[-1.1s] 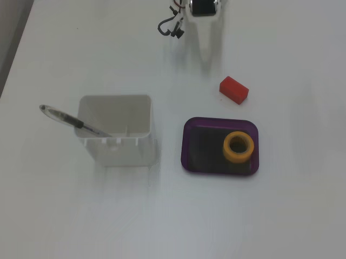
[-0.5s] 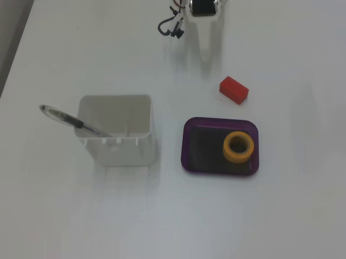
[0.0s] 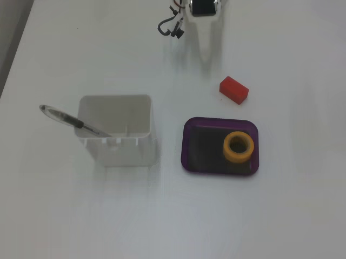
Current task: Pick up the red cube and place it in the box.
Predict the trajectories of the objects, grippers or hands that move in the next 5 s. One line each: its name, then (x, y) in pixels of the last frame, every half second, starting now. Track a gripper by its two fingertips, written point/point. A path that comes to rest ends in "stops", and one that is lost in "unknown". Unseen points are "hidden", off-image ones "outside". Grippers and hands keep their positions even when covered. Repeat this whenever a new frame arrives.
red block: (234, 90) (234, 90) (234, 90) (234, 90) (234, 90) (234, 90) (234, 90) (234, 90) (234, 90) (234, 91) (227, 97)
gripper: (203, 59)/(203, 59) (203, 59)/(203, 59) (203, 59)/(203, 59) (203, 59)/(203, 59) (193, 55)/(193, 55) (196, 57)/(189, 61) (237, 76)/(228, 86) (228, 79)/(215, 95) (241, 78)/(229, 95) (241, 87)/(231, 102) (242, 95)/(240, 99)

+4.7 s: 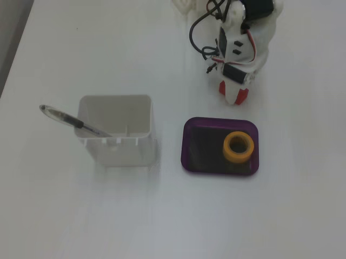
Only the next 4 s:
red block: (234, 92) (222, 101) (207, 118) (203, 129) (203, 132) stops
gripper: (239, 87)/(234, 95) (235, 101)/(233, 105) (215, 120)/(213, 123) (211, 130)/(210, 134) (211, 132)/(210, 138) (216, 106)/(214, 122) outside (208, 9)/(205, 10) (205, 52)/(202, 56)

